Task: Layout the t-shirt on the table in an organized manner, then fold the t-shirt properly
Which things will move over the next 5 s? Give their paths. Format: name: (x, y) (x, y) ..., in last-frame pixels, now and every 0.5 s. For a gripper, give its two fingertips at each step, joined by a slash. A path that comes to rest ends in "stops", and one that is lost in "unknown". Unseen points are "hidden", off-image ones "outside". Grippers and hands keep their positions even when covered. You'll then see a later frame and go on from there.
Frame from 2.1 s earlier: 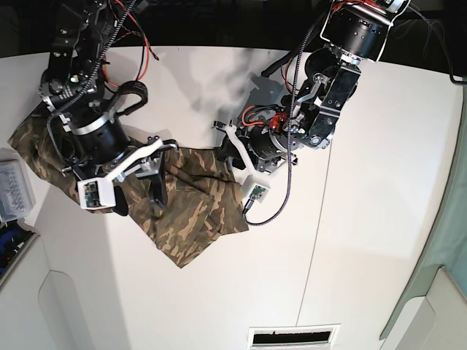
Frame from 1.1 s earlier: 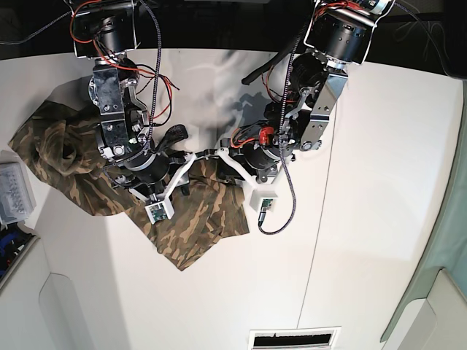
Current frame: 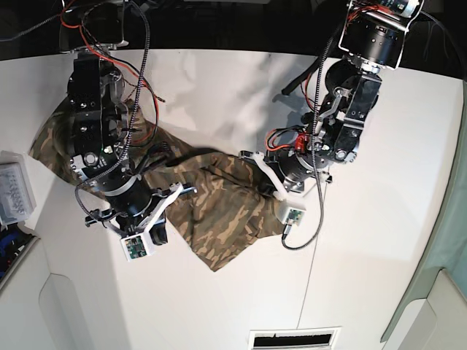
camouflage t-shirt: (165, 181) (168, 179) (169, 178) (206, 177) (228, 176) (229, 176) (230, 172) (230, 169) (196, 139) (188, 131) (189, 133)
robot's left gripper: (260, 195)/(258, 194) (266, 196)/(264, 195) (262, 191)/(261, 190) (330, 213)/(328, 212) (331, 230)/(329, 229) (310, 200)/(308, 199) (328, 206)/(327, 205) (331, 166)/(330, 165) (280, 124)/(278, 123) (282, 124)/(281, 124) (286, 125)/(285, 125)
robot's right gripper: (158, 255)/(158, 256) (180, 238)/(157, 243) (198, 223)/(198, 223) (152, 294)/(152, 294) (207, 249)/(194, 252) (250, 198)/(240, 202) (228, 221)/(228, 221) (189, 188)/(189, 188) (139, 149)/(139, 149) (219, 215)/(201, 224) (271, 185)/(257, 198)

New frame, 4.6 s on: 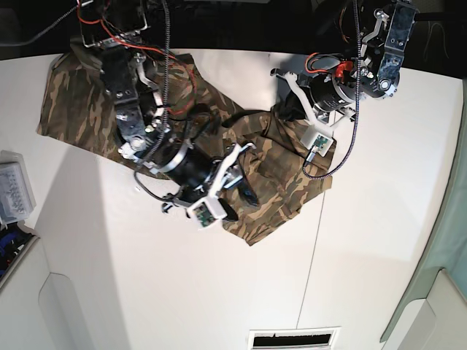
camouflage t-shirt: (188, 131) (192, 135) (204, 147) (215, 153) (220, 150) (211, 148) (200, 149) (200, 149) (199, 153) (195, 172) (197, 174)
robot's left gripper: (282, 124)/(281, 124) (287, 125)/(285, 125) (335, 138)/(333, 138) (365, 143)/(363, 142) (404, 153)/(402, 153) (390, 149)/(388, 148) (387, 174)/(376, 172) (326, 135)/(325, 135) (315, 160)/(315, 159) (303, 209)/(301, 209) (298, 231)/(286, 223)
robot's right gripper: (248, 215)/(230, 227) (267, 187)/(260, 192) (221, 240)/(220, 241) (165, 242)/(163, 243) (117, 211)/(116, 211) (71, 180)/(69, 180) (66, 175)/(50, 168) (82, 122)/(77, 121) (112, 138)/(111, 138) (105, 145)/(105, 145) (108, 148)/(108, 148)

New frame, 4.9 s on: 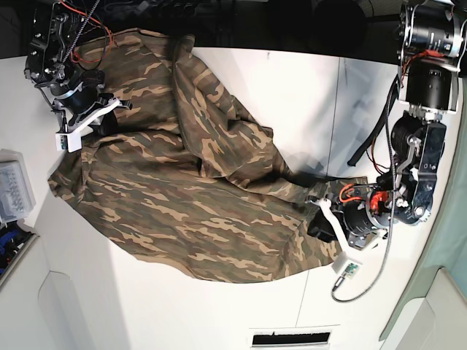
camouflage t-shirt: (197, 174) (197, 174) (197, 173) (197, 173) (199, 171) (205, 163) (206, 157) (206, 158) (207, 159) (192, 164) (186, 167)
robot's left gripper: (318, 242)/(306, 237) (257, 193)/(241, 180) (240, 184)/(224, 172) (222, 164)/(221, 163) (246, 174)/(245, 172) (301, 89)/(301, 87) (329, 118)/(319, 104) (314, 130)/(302, 120) (308, 112)/(298, 103) (320, 126)/(309, 118) (319, 130)/(309, 122)
robot's right gripper: (108, 148)/(107, 148) (108, 147)/(108, 147) (109, 146)/(108, 146) (109, 147)/(108, 147) (106, 148)/(106, 148) (101, 151)/(100, 151) (92, 169)/(79, 166) (74, 167)/(55, 159) (80, 185)/(75, 182) (41, 223)/(40, 223) (42, 219)/(29, 209)

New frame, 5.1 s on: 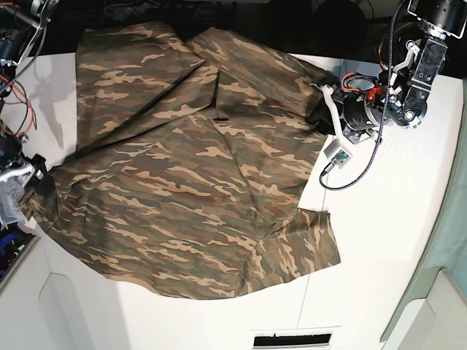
camouflage t-shirt: (186, 167) (187, 168) (188, 170) (185, 171) (186, 170) (186, 170) (186, 169) (187, 169) (190, 165) (195, 159) (195, 158)
robot's left gripper: (321, 132)/(311, 124) (333, 147)/(322, 140) (338, 162)/(328, 155) (349, 169)/(339, 162) (358, 188)/(348, 178) (364, 151)/(352, 142) (346, 139)/(335, 130) (347, 137)/(346, 137) (366, 122)/(365, 121) (378, 90)/(372, 76) (390, 158)/(380, 141)
robot's right gripper: (43, 207)/(31, 198) (75, 136)/(63, 128) (119, 147)/(119, 147) (75, 137)/(75, 137) (80, 141)/(69, 136) (81, 142)/(69, 136) (81, 141)/(69, 136) (81, 142)/(69, 136) (78, 145)/(67, 139) (80, 145)/(68, 140) (72, 160)/(69, 159)

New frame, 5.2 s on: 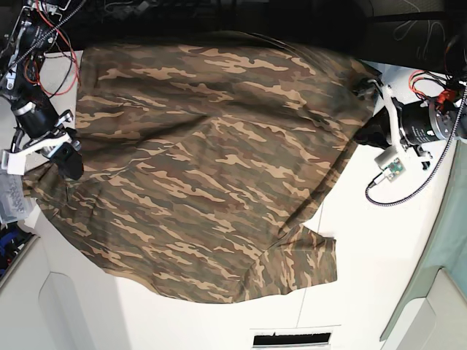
camouflage t-shirt: (196, 157) (200, 162) (208, 170) (204, 166) (203, 164) (204, 164) (204, 164) (203, 164) (209, 164) (214, 164) (220, 165)
robot's left gripper: (358, 148)/(358, 148) (310, 99)/(310, 98) (351, 151)/(351, 151) (366, 200)/(366, 200) (329, 213)/(329, 213) (373, 248)/(356, 244) (363, 241)/(345, 238) (366, 238)/(362, 237) (418, 245)/(413, 244) (387, 247)/(382, 244) (353, 143)/(353, 143)
robot's right gripper: (72, 187)/(72, 187) (157, 216)/(157, 216) (142, 202)/(142, 202) (127, 184)/(127, 184) (105, 152)/(105, 152) (111, 155)/(110, 155) (118, 154)/(105, 155) (118, 152)/(106, 152) (118, 153)/(106, 153) (82, 184)/(69, 181) (63, 191)/(63, 191)

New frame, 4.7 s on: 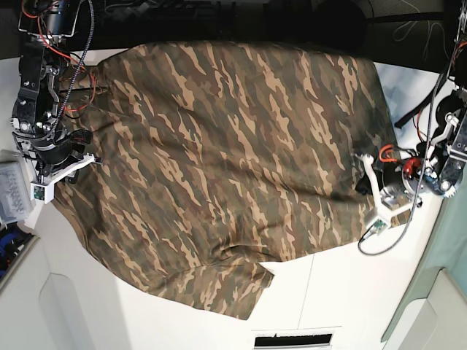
camouflage t-shirt: (215, 164) (223, 166) (229, 166) (226, 166) (223, 166) (223, 166) (222, 165) (214, 179) (213, 191) stops
robot's left gripper: (358, 199)/(357, 198) (356, 152)/(356, 151) (370, 203)/(369, 203) (351, 224)/(350, 224) (387, 223)/(378, 220) (405, 155)/(397, 152) (356, 123)/(350, 119) (350, 146)/(344, 144) (348, 179)/(341, 177) (386, 176)/(377, 173) (407, 127)/(395, 125)
robot's right gripper: (69, 193)/(64, 192) (65, 180)/(65, 180) (71, 150)/(71, 150) (66, 156)/(66, 156) (24, 174)/(22, 174) (23, 119)/(15, 116) (69, 122)/(69, 122) (80, 146)/(80, 146) (72, 187)/(72, 187) (26, 166)/(17, 162) (40, 110)/(28, 106)

